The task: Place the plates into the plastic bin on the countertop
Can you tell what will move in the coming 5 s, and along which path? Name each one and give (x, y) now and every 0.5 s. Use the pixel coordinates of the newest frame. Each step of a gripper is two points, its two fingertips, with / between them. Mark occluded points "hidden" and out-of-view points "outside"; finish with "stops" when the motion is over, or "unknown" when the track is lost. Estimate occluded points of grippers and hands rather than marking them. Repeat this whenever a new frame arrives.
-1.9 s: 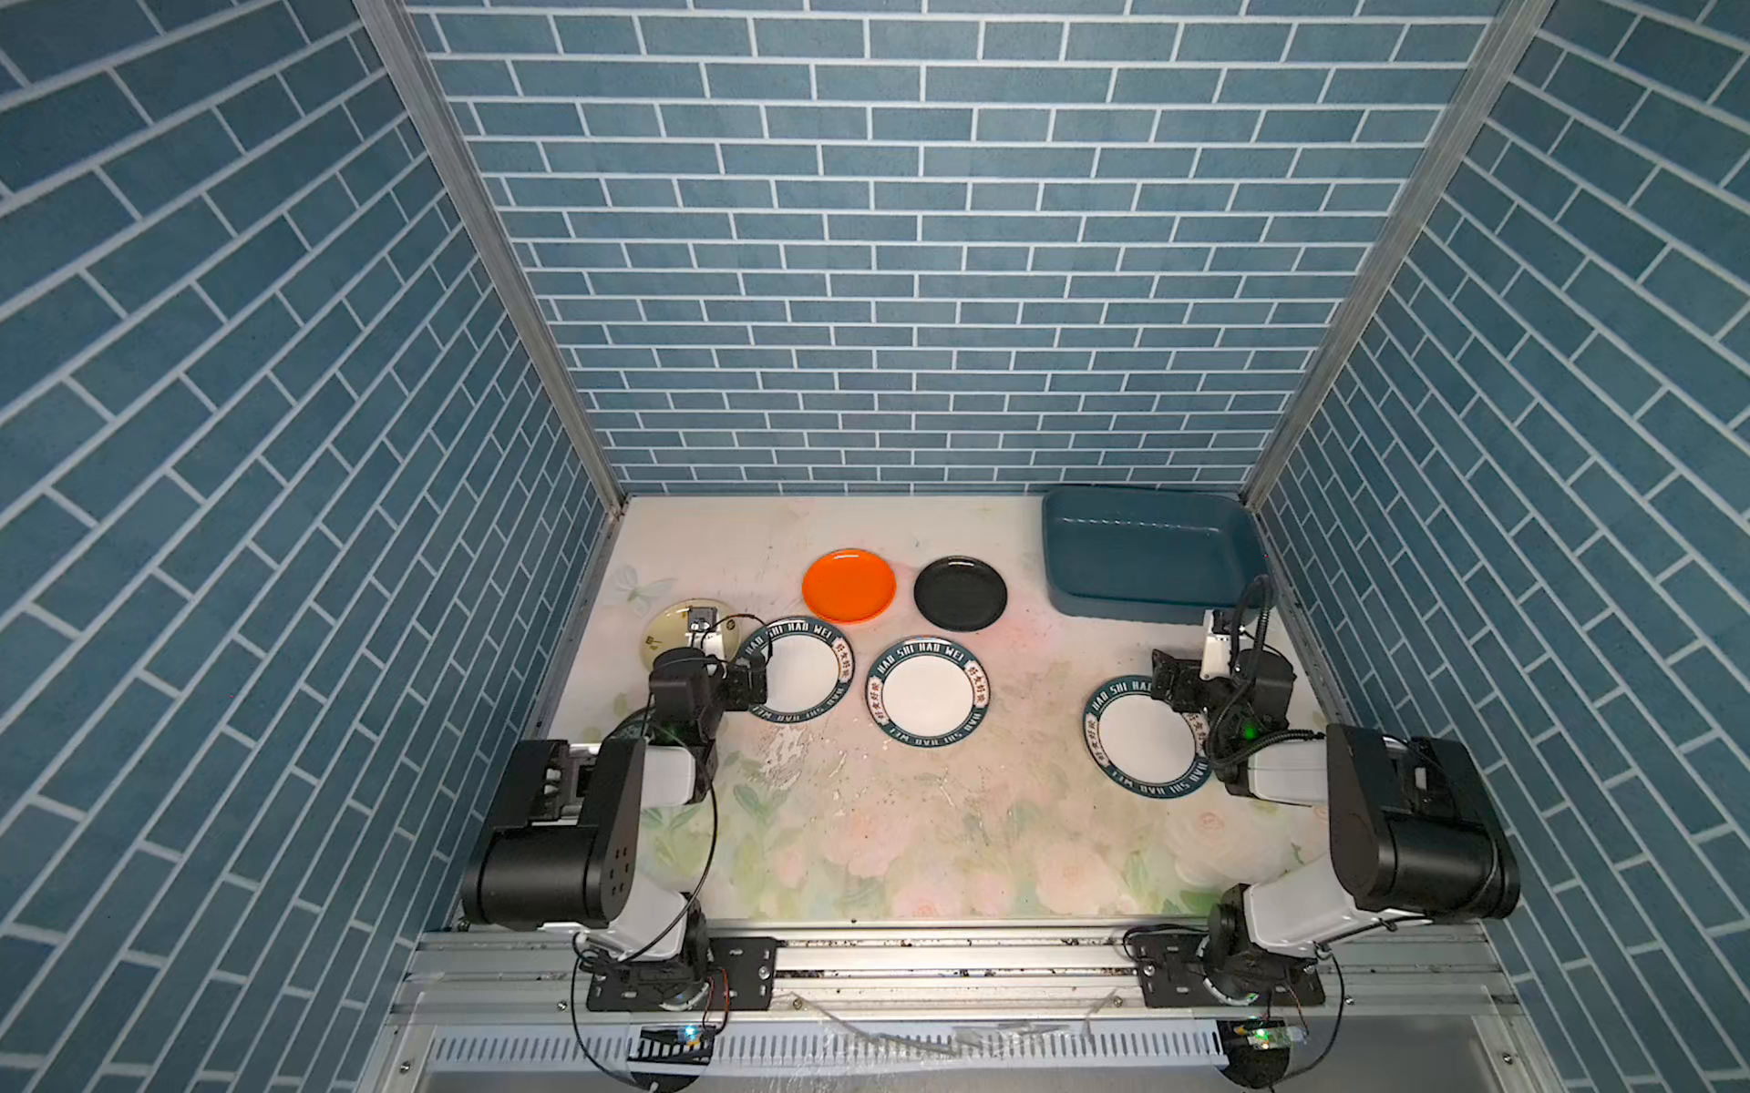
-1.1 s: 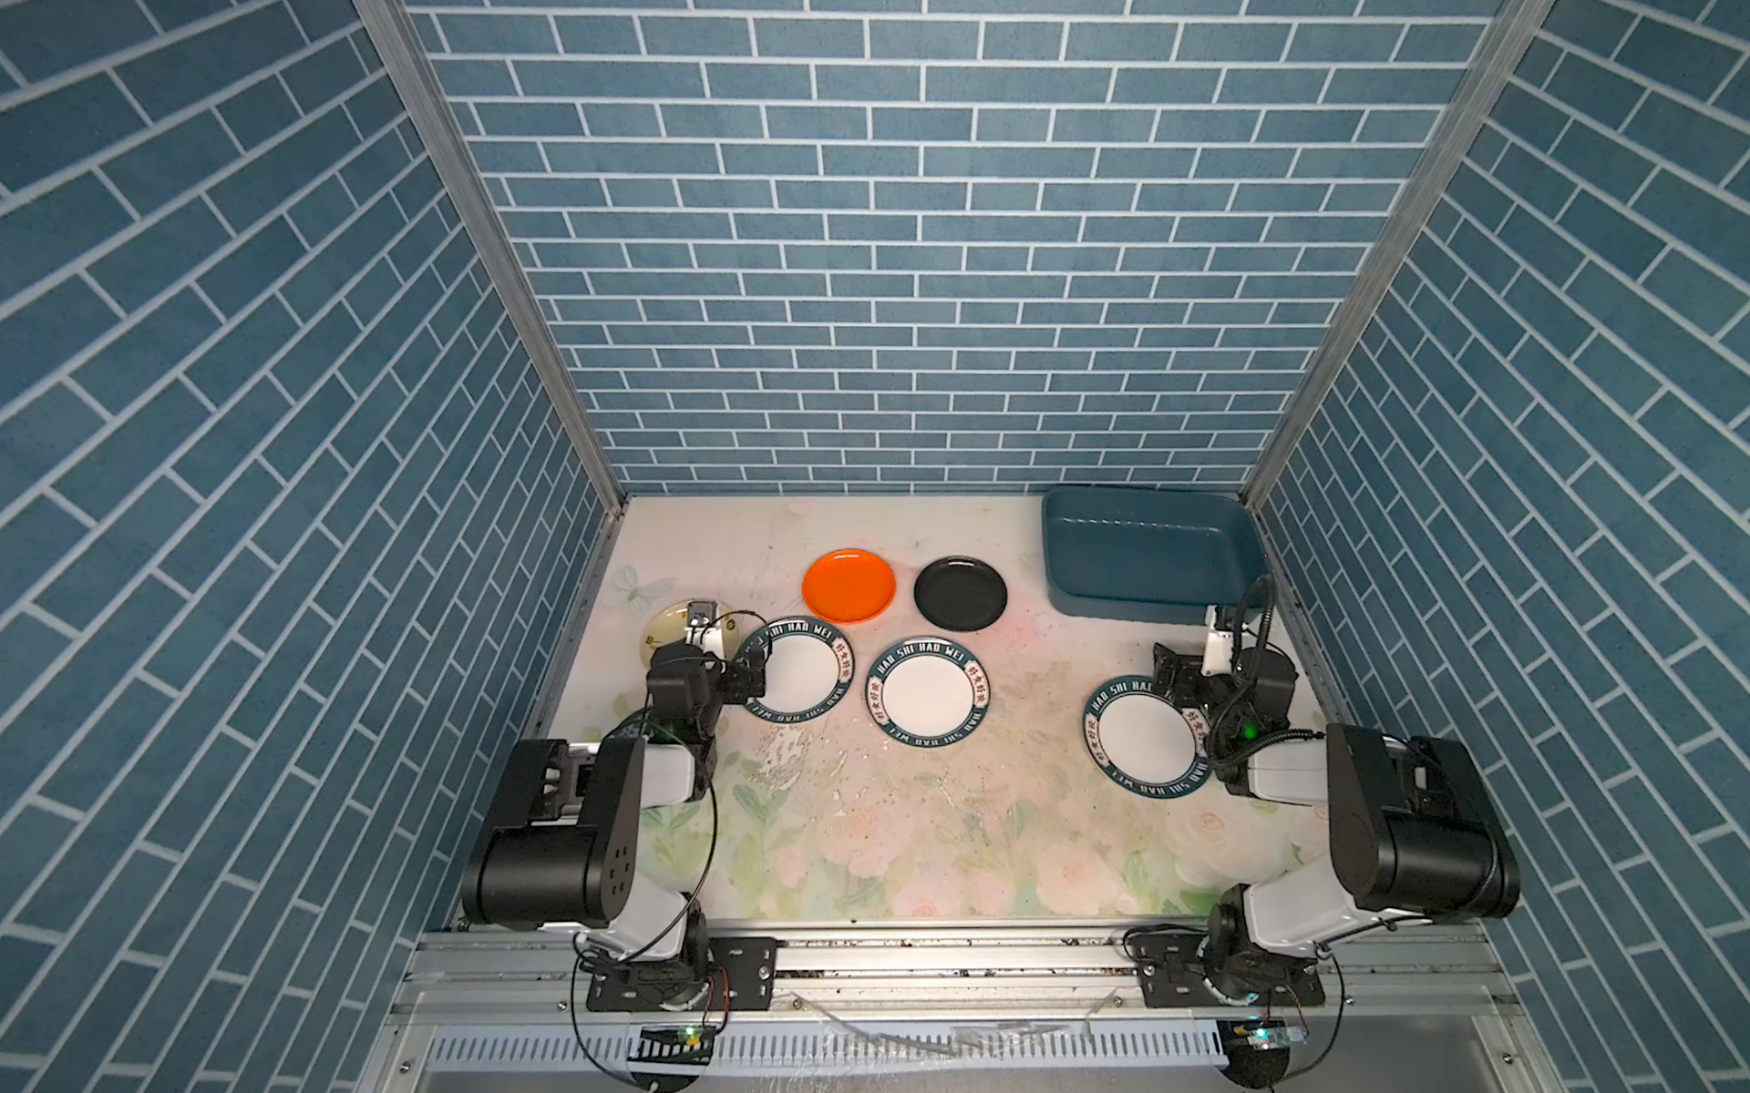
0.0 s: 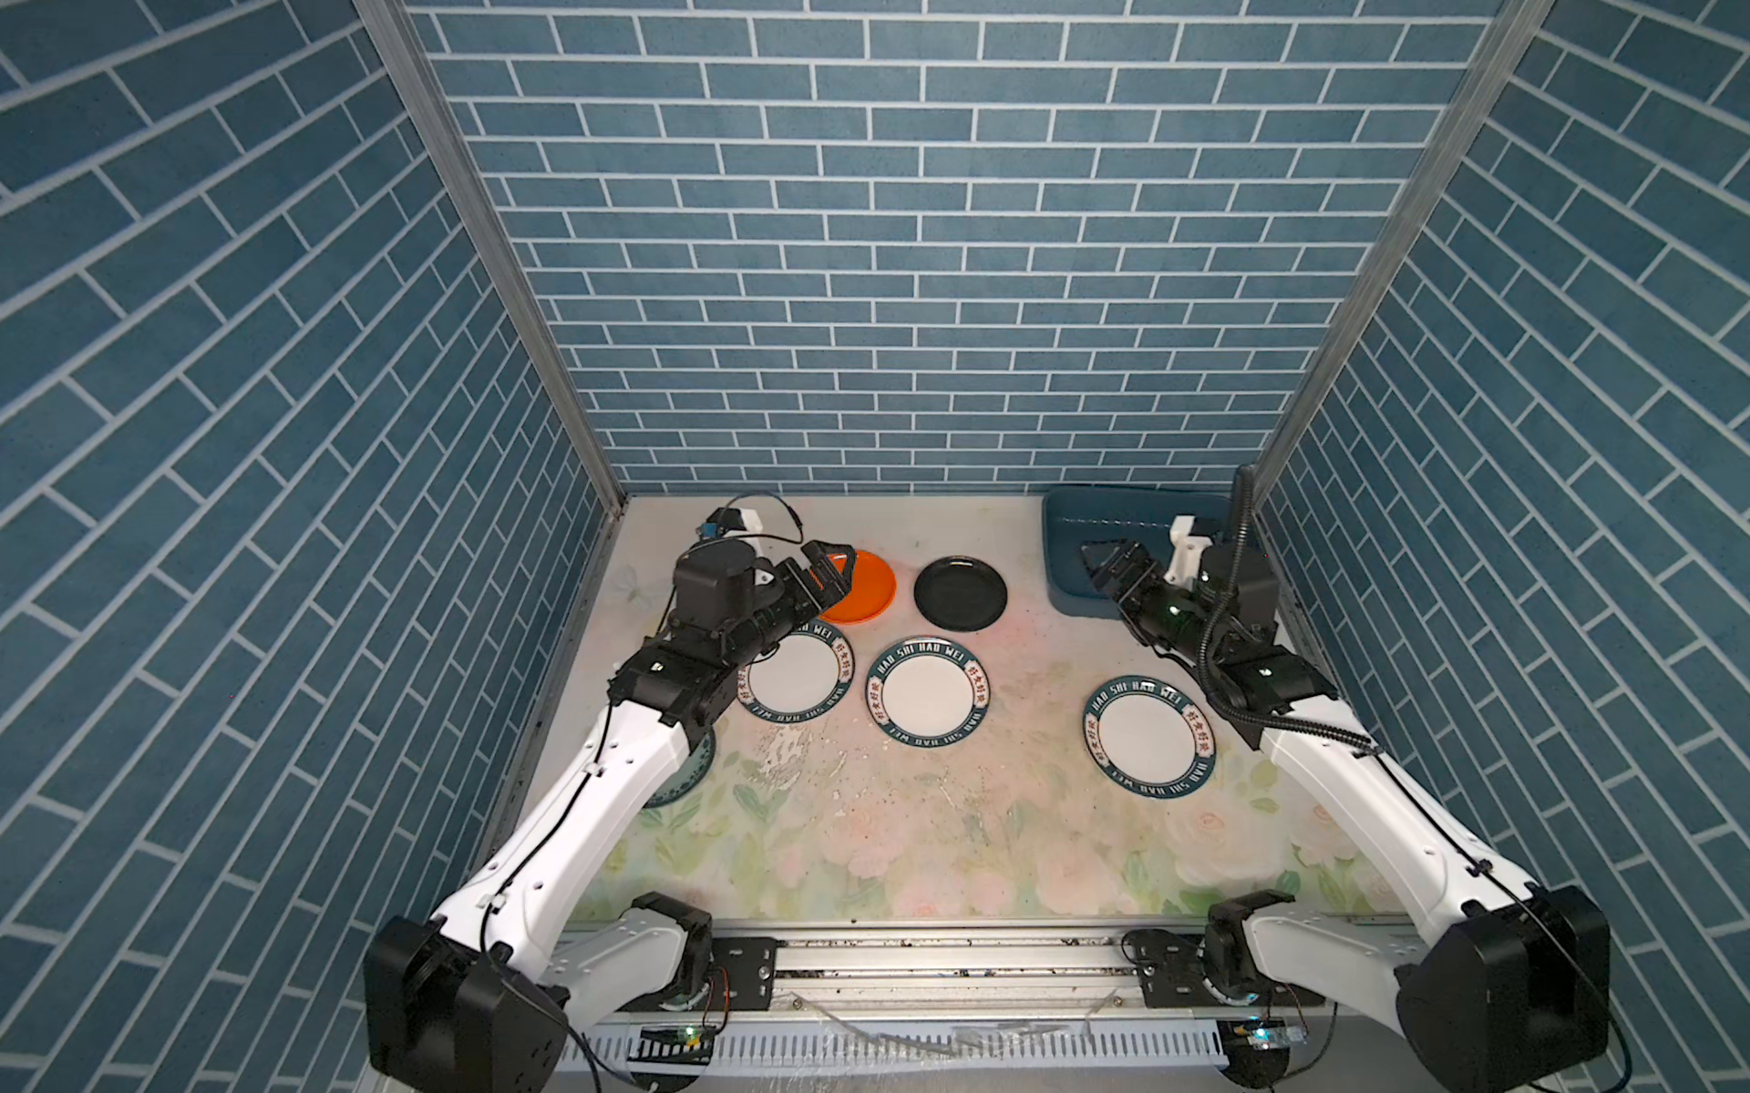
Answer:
white plate with green rim: (1148, 735) (1148, 735) (1148, 735) (1148, 735) (1148, 735) (1148, 735) (1145, 731) (1134, 721) (1108, 699) (1097, 683) (1124, 672)
robot's left gripper: (802, 587)/(851, 551) (824, 579)/(865, 537) (828, 606)/(882, 575) (927, 590)/(972, 573) (1004, 605)/(1043, 590) (1016, 601)/(1055, 585) (1025, 647)/(1072, 632) (1041, 666)/(1090, 651) (1054, 663)/(1102, 647) (1051, 660)/(1099, 643) (1005, 612)/(1053, 593)
robot's right gripper: (1081, 545)/(1111, 586) (1008, 511)/(1032, 543) (1053, 538)/(1093, 581) (1145, 653)/(1188, 706) (1191, 717)/(1217, 782) (1182, 740)/(1195, 798) (1178, 738)/(1187, 777) (1172, 733)/(1179, 763) (1136, 722)/(1142, 741) (1135, 717)/(1136, 719) (1163, 708)/(1164, 710)

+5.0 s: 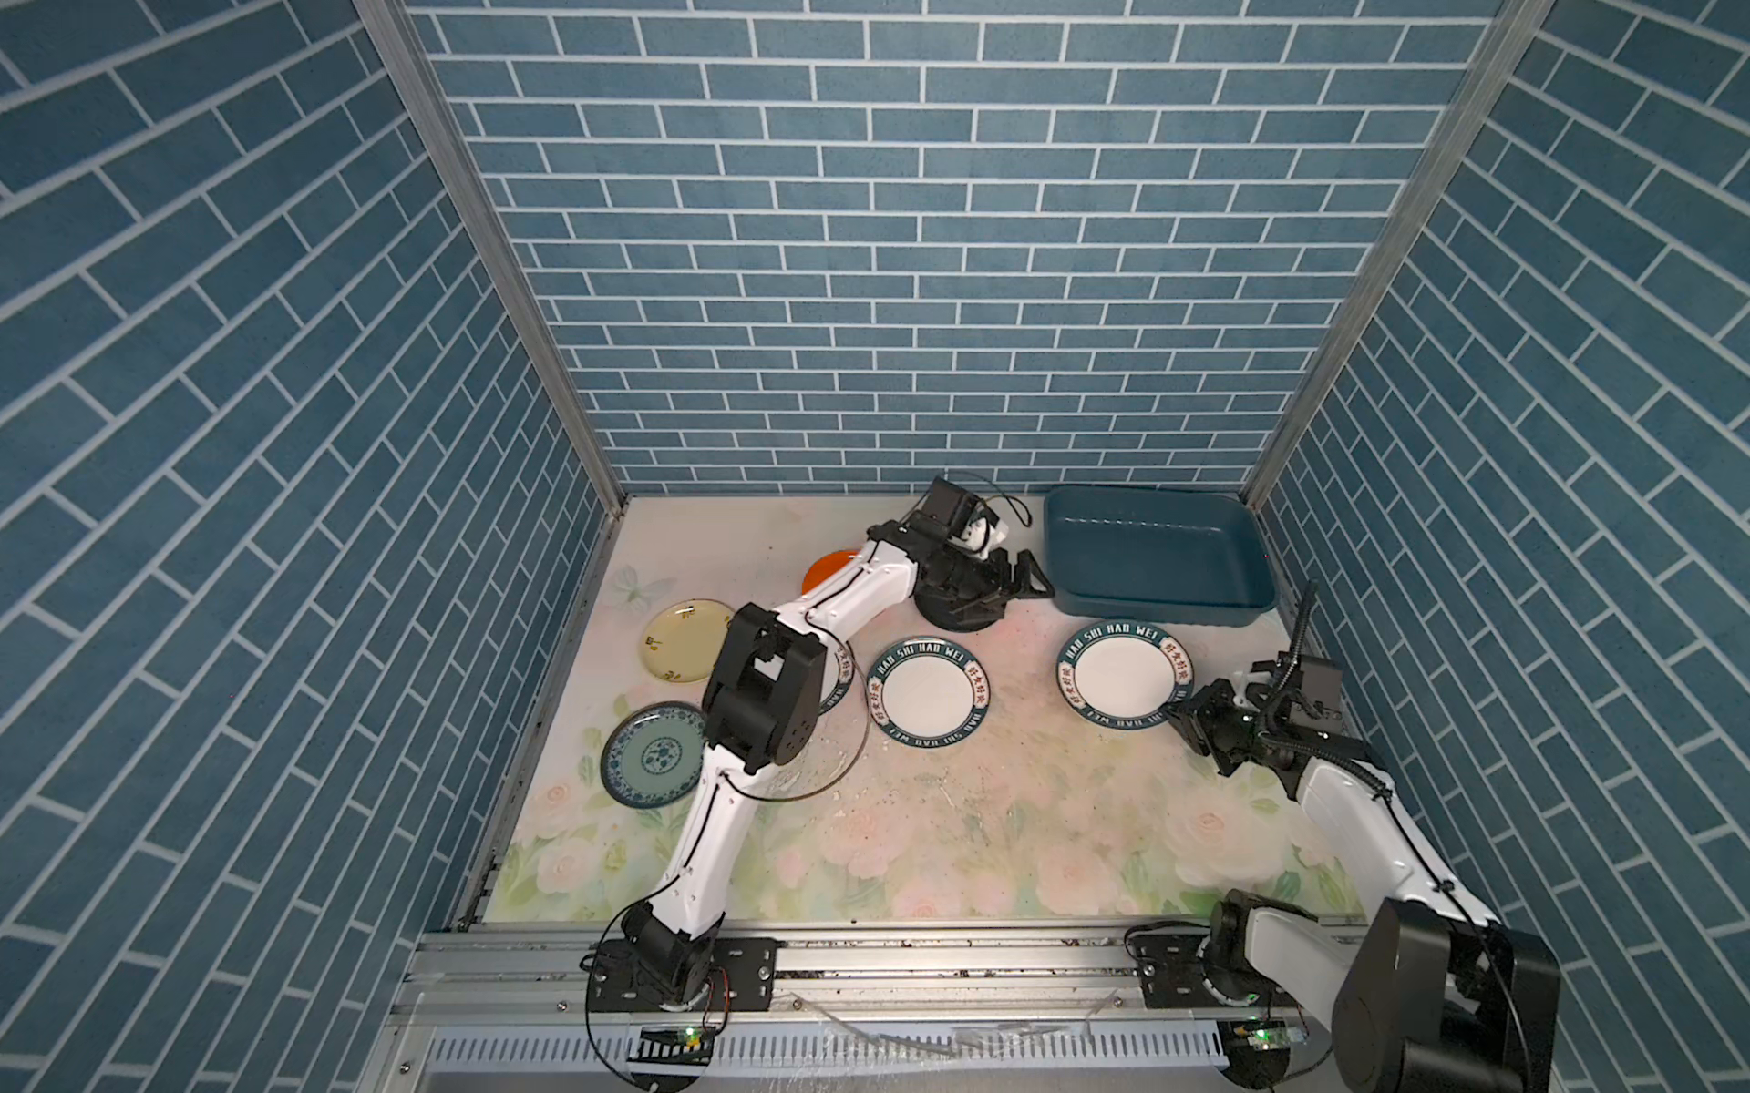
white plate with green rim: (1124, 672) (1132, 607) (1140, 541) (1120, 549) (1099, 557) stops
white plate with green rim: (927, 691) (927, 691) (927, 691) (927, 691) (927, 691) (927, 691) (927, 691) (927, 691) (925, 691) (916, 686) (968, 587)
robot's left gripper: (1005, 612)/(1053, 593) (979, 549)/(1027, 534) (940, 526)/(996, 514) (927, 518)/(983, 501) (924, 531)/(979, 513) (880, 573)/(938, 555) (854, 642)/(910, 621) (866, 657)/(919, 633) (880, 657)/(929, 628) (874, 649)/(922, 620) (851, 535)/(900, 507)
robot's right gripper: (1163, 708)/(1164, 710) (1198, 599)/(1199, 601) (1173, 562)/(1174, 564) (1138, 573)/(1143, 580) (1154, 557)/(1185, 585) (1112, 520)/(1153, 545) (991, 655)/(1028, 670) (974, 685)/(1002, 697) (966, 699)/(979, 706) (964, 686)/(965, 686) (1020, 597)/(1021, 598)

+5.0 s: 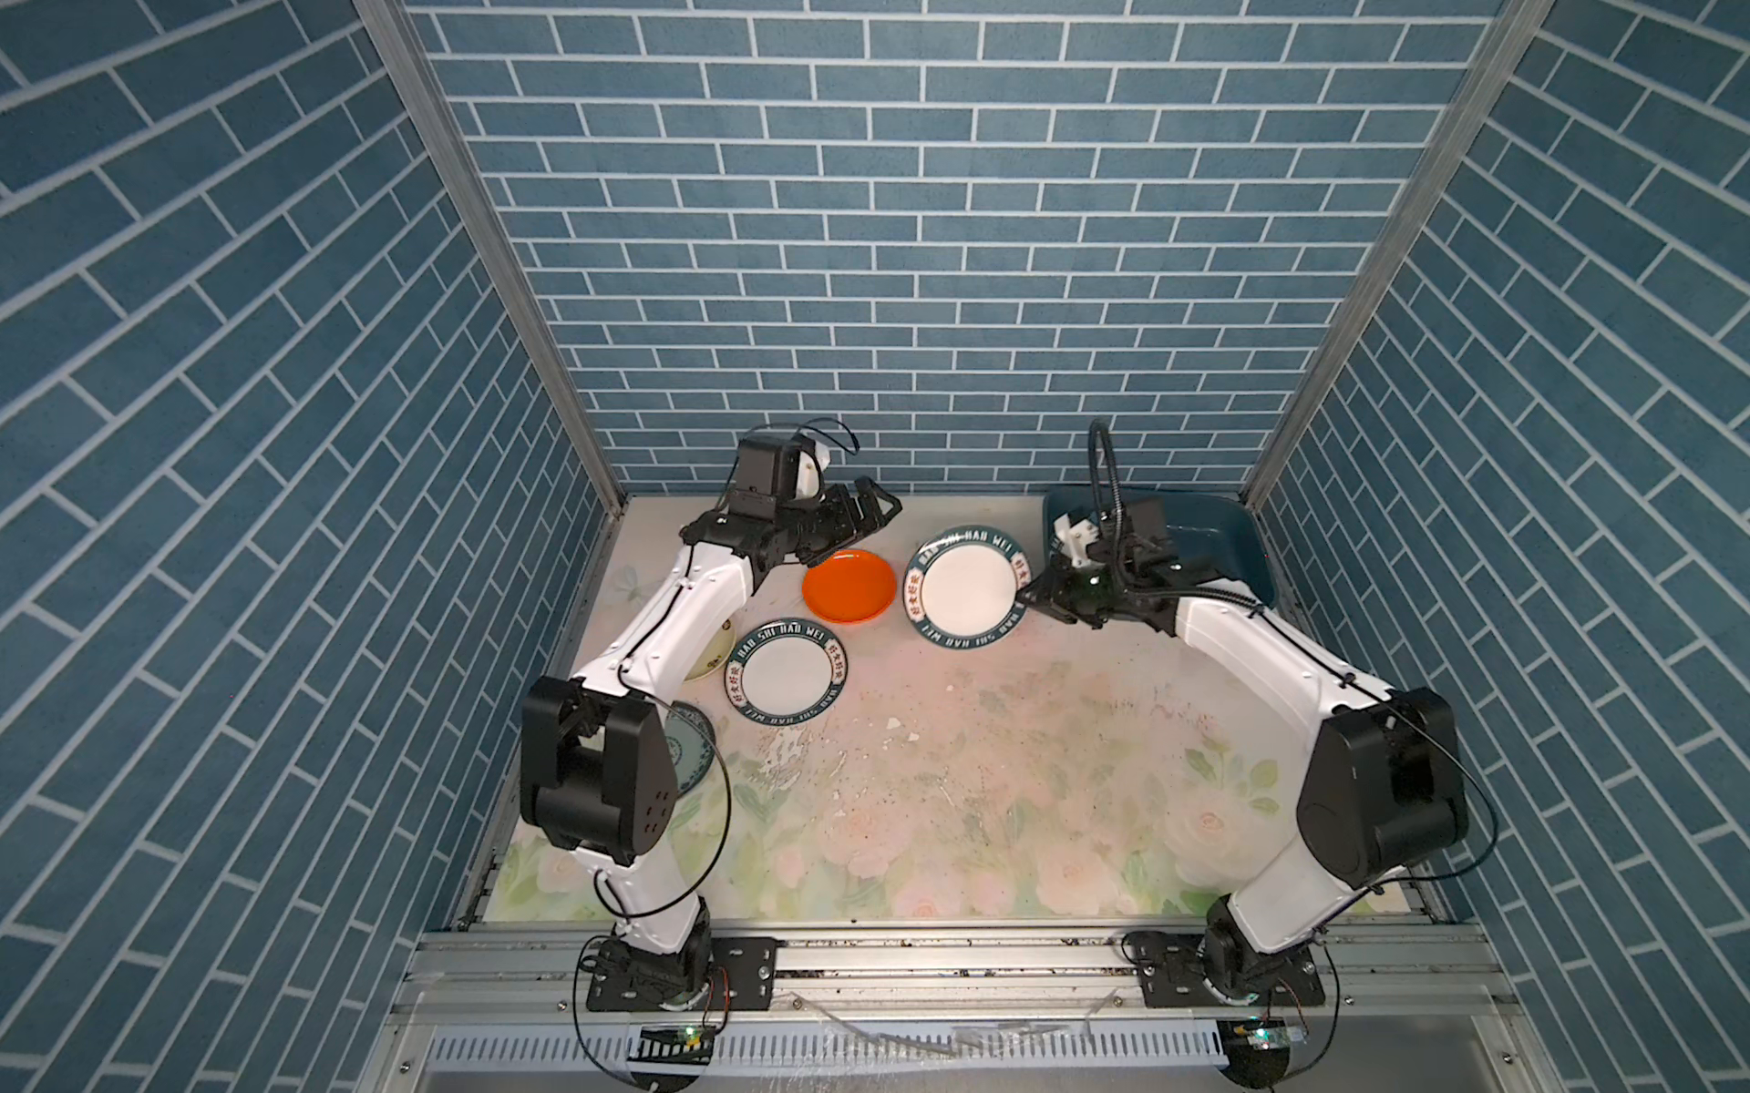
white plate with green rim: (968, 587) (1073, 568) (1113, 559) (1108, 557) stops
white plate with green rim: (785, 672) (785, 672) (785, 672) (785, 672) (785, 672) (785, 672) (785, 672) (786, 671) (787, 670) (805, 667) (825, 669)
robot's left gripper: (851, 535)/(900, 507) (878, 530)/(926, 504) (882, 521)/(931, 496) (881, 524)/(930, 498) (881, 524)/(929, 497) (873, 537)/(923, 511) (763, 616)/(822, 584) (716, 685)/(773, 646) (725, 693)/(779, 655) (746, 669)/(796, 632) (767, 668)/(812, 628)
robot's right gripper: (1020, 597)/(1021, 598) (1151, 562)/(1152, 563) (1157, 574)/(1158, 575) (1144, 566)/(1144, 567) (1134, 565)/(1151, 586) (1143, 558)/(1162, 577) (1063, 507)/(1091, 526) (937, 569)/(963, 581) (883, 603)/(907, 611) (882, 616)/(906, 624) (875, 644)/(899, 651)

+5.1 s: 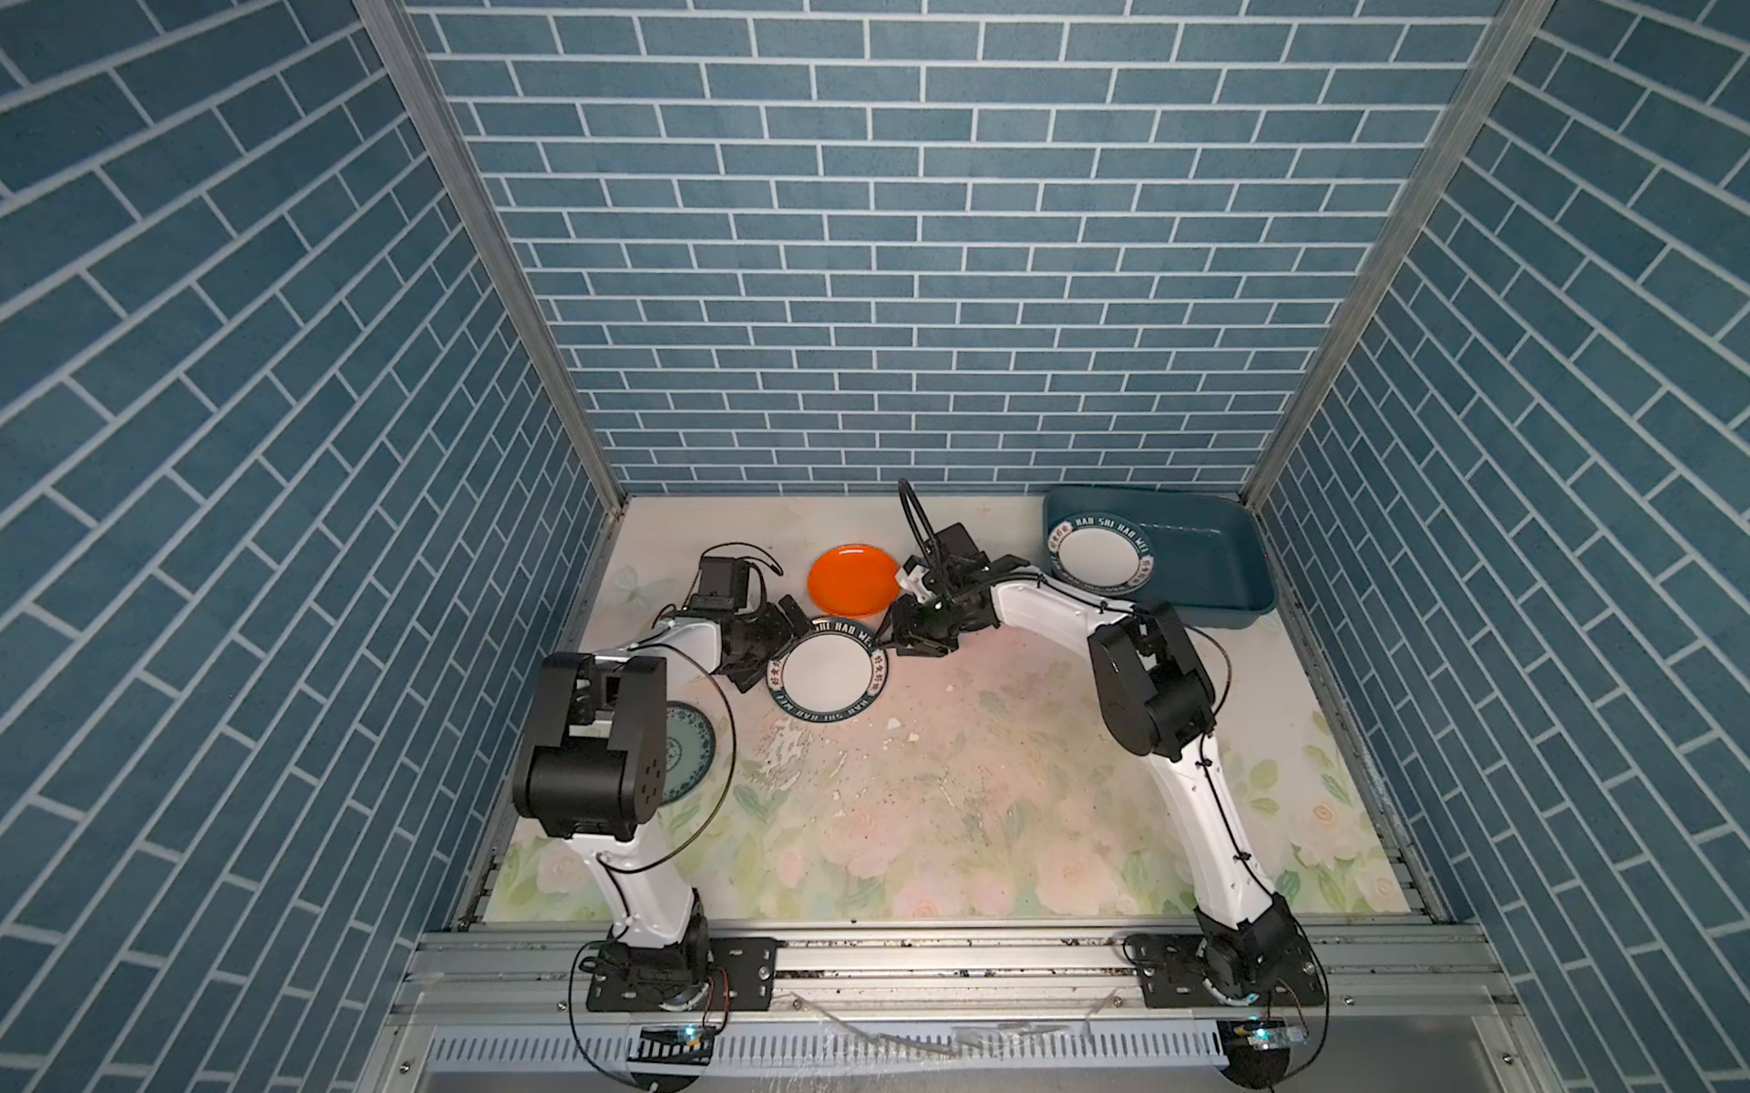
white plate with green rim: (828, 669) (842, 669) (929, 621) (1015, 573) (1102, 525) (1102, 530) (1102, 535) (1102, 549) stops
robot's left gripper: (770, 668)/(814, 627) (787, 668)/(827, 624) (790, 647)/(832, 605) (800, 557)/(848, 525) (878, 537)/(929, 514) (878, 527)/(928, 501) (871, 529)/(922, 501) (867, 543)/(918, 514) (862, 541)/(914, 513) (788, 560)/(842, 526) (653, 656)/(709, 607)
robot's right gripper: (871, 646)/(895, 653) (874, 660)/(882, 663) (887, 643)/(889, 644) (1006, 513)/(1007, 514) (1137, 528)/(1139, 529) (1152, 552)/(1153, 554) (1134, 538)/(1135, 540) (1115, 537)/(1143, 566) (1130, 533)/(1171, 564) (1094, 514)/(1143, 544) (1011, 474)/(1060, 499)

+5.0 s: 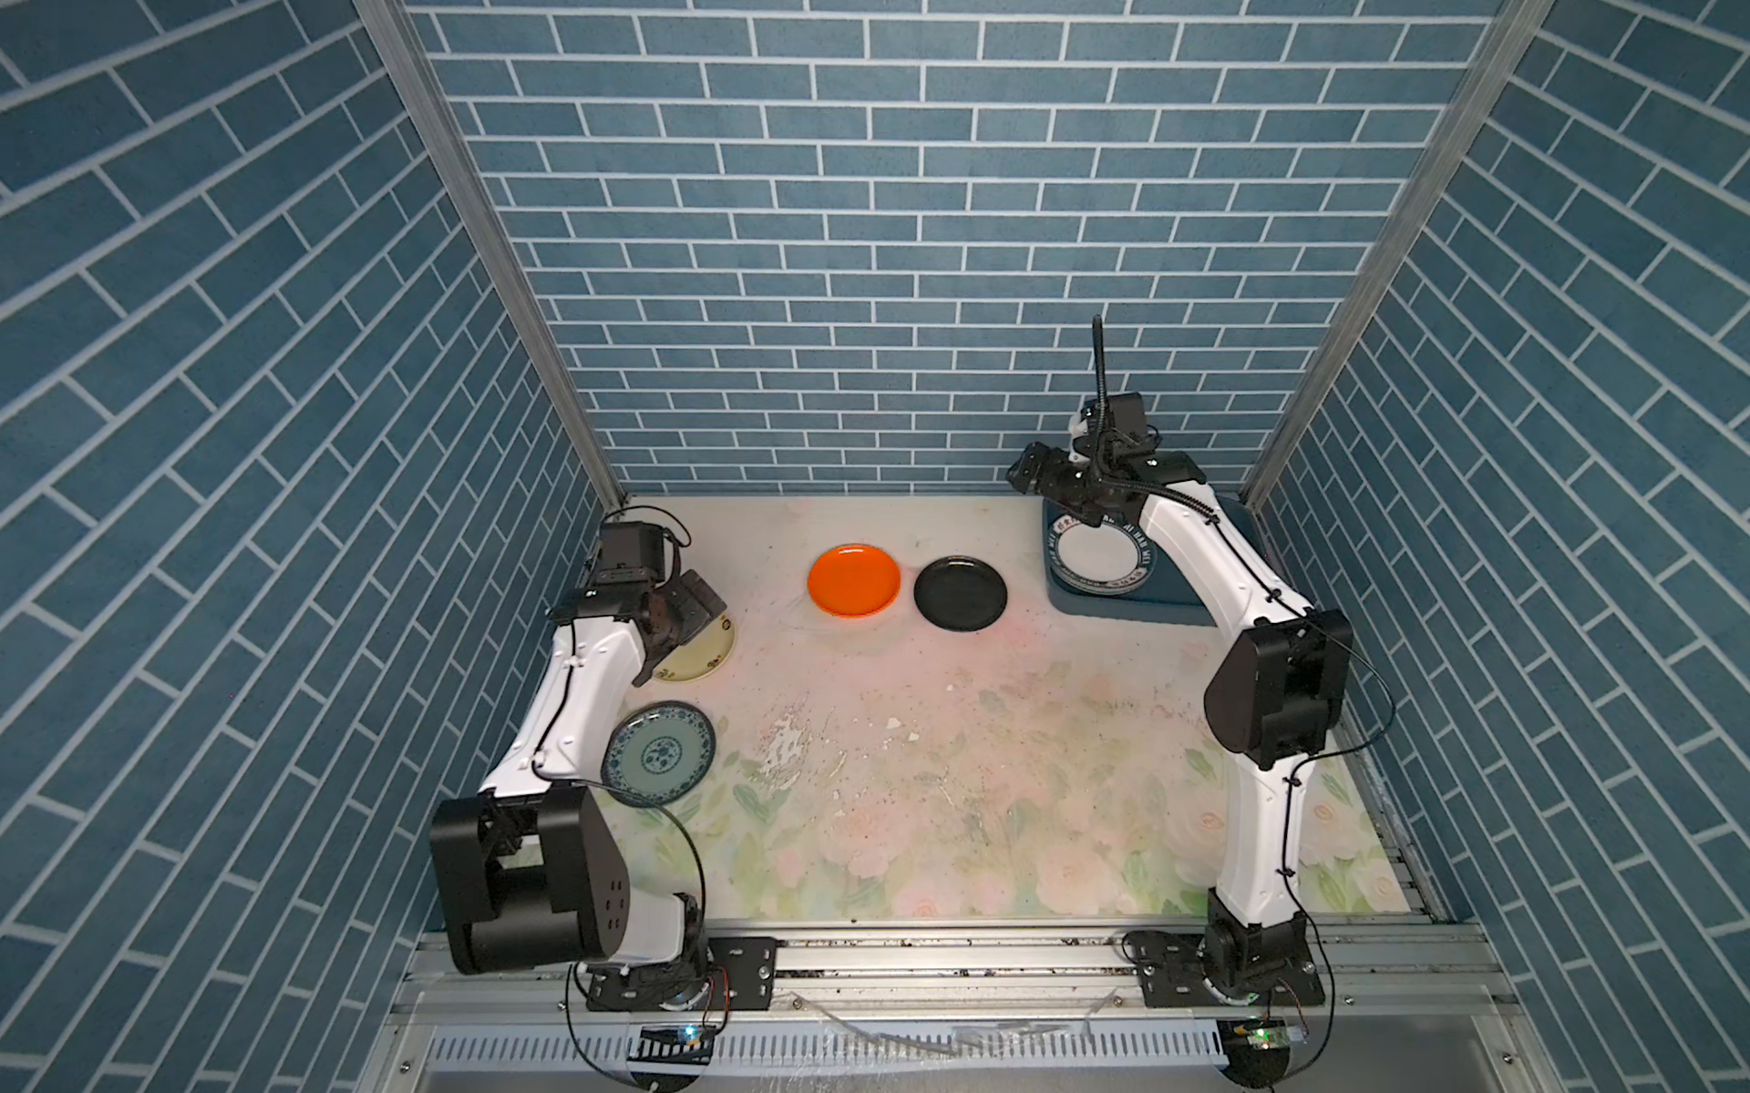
black plate: (960, 593) (960, 593) (960, 593) (960, 593) (960, 593) (956, 591) (949, 590) (953, 581) (1004, 527) (1084, 506) (1110, 524)
robot's left gripper: (653, 656)/(709, 607) (646, 692)/(697, 636) (729, 639)/(775, 595) (848, 599)/(894, 570) (861, 592)/(906, 562) (865, 594)/(908, 563) (875, 599)/(918, 569) (879, 598)/(921, 568) (903, 548)/(948, 521) (987, 505)/(1035, 486) (1004, 539)/(1051, 518)
robot's right gripper: (1011, 474)/(1060, 499) (963, 532)/(1009, 557) (980, 573)/(1016, 599) (983, 587)/(1015, 614) (978, 595)/(1004, 618) (978, 601)/(994, 615) (984, 610)/(988, 614) (986, 601)/(988, 603) (1031, 538)/(1032, 540) (1132, 527)/(1134, 528) (1146, 557)/(1148, 559)

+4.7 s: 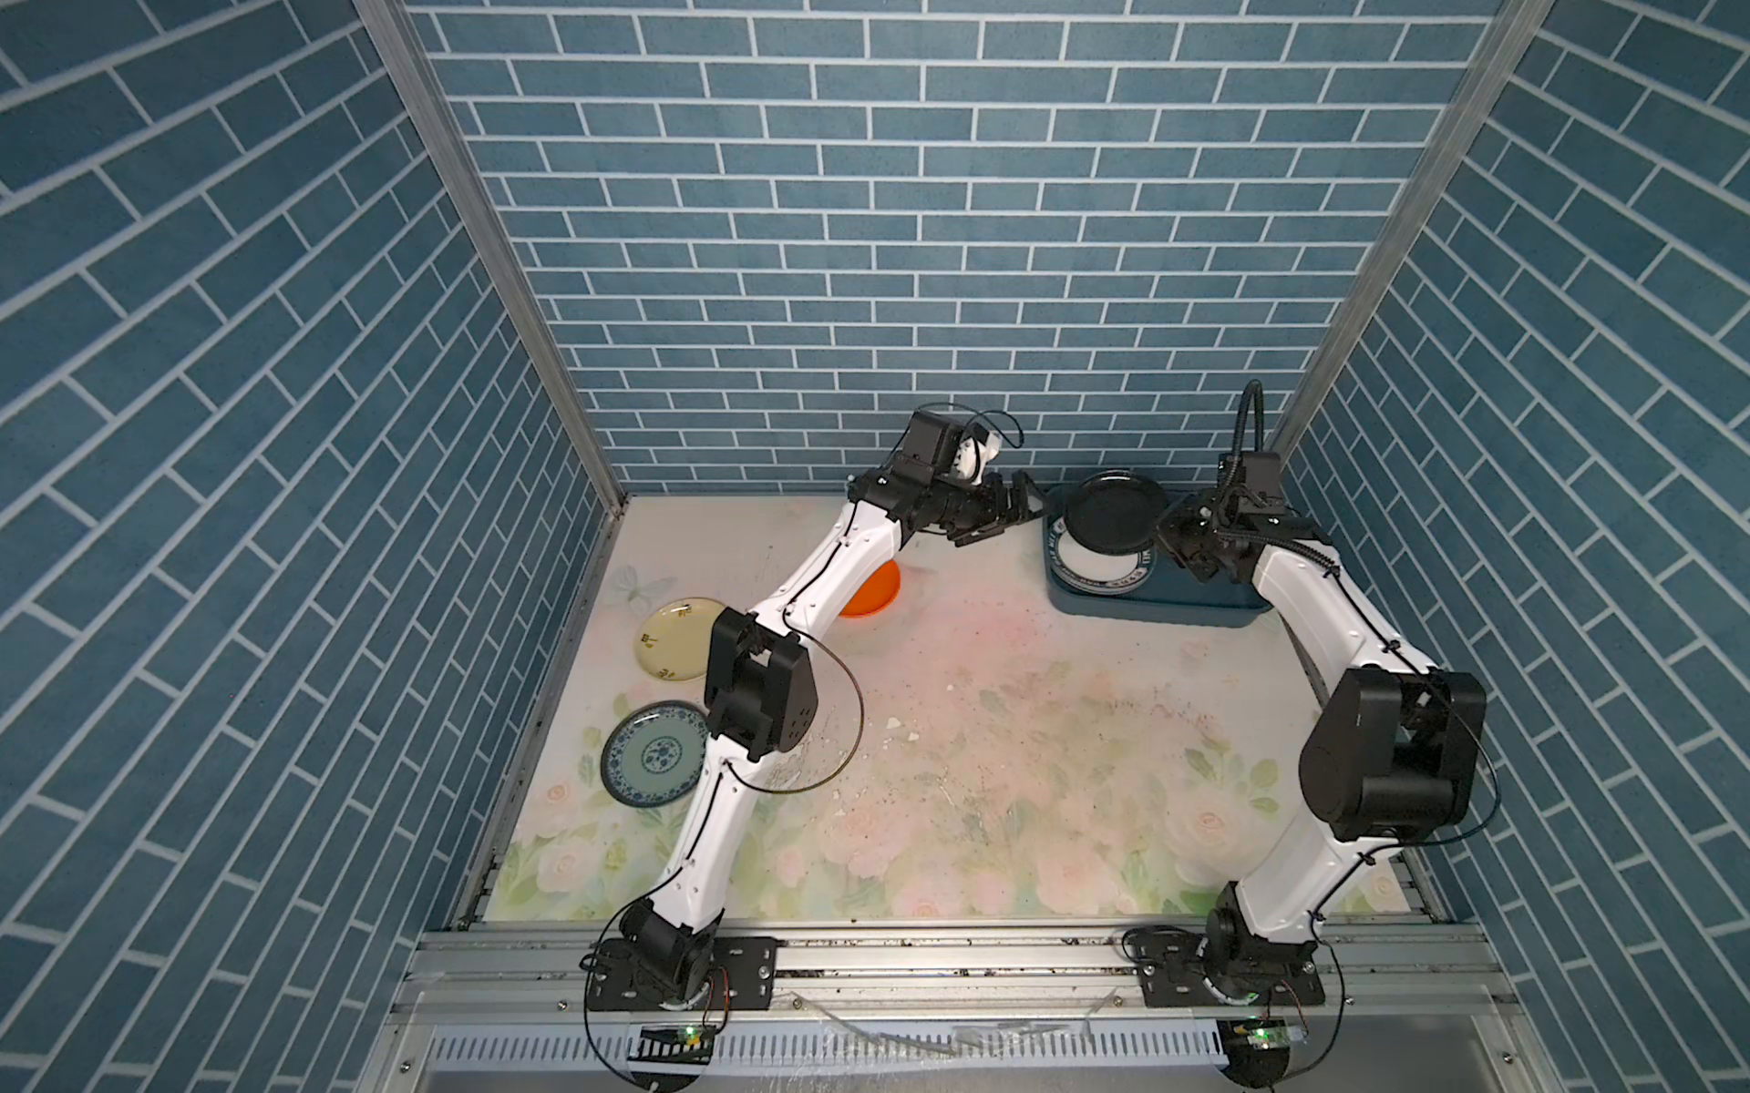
black plate: (1116, 514) (1106, 531) (1099, 543) stops
robot's left gripper: (1004, 526)/(1052, 507) (1001, 538)/(1049, 516) (988, 534)/(1037, 512) (987, 539)/(1035, 515) (974, 547)/(1022, 523) (871, 557)/(920, 527) (811, 576)/(861, 542) (804, 589)/(853, 554) (788, 611)/(837, 575) stops
robot's right gripper: (1154, 537)/(1155, 539) (1136, 565)/(1137, 567) (1131, 560)/(1132, 562) (1123, 557)/(1138, 575) (1138, 509)/(1171, 541) (1009, 464)/(1050, 488) (917, 551)/(952, 569) (885, 571)/(915, 588) (873, 571)/(896, 586) (881, 589)/(888, 593) (885, 592)/(887, 593)

